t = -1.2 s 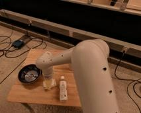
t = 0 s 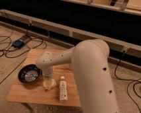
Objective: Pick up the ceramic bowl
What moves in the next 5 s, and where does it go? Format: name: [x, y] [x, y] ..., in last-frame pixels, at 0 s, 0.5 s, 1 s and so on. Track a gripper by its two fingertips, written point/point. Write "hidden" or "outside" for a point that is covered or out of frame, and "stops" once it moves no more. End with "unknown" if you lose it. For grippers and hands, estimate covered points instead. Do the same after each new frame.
black ceramic bowl: [30, 74] [30, 74] [30, 74] [30, 74] [30, 74] [30, 74] [30, 74] [30, 74] [28, 76] [28, 78] [31, 80]
robot's right gripper: [49, 90]/[52, 77] [49, 90]/[52, 77] [49, 90]/[52, 77] [47, 88]/[51, 75] [44, 84]/[49, 72] [39, 80]/[45, 69] [35, 76]/[41, 65] [33, 78]/[39, 67] [33, 76]/[37, 68] [34, 73]/[35, 71] [34, 73]/[34, 72]

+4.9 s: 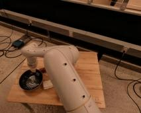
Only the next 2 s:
black ceramic bowl: [31, 80] [31, 82] [34, 82] [32, 79] [32, 79]
robot's right gripper: [34, 73]/[34, 72] [34, 73]/[34, 73] [34, 74]/[34, 73] [30, 72]/[30, 71] [30, 71]/[30, 71]

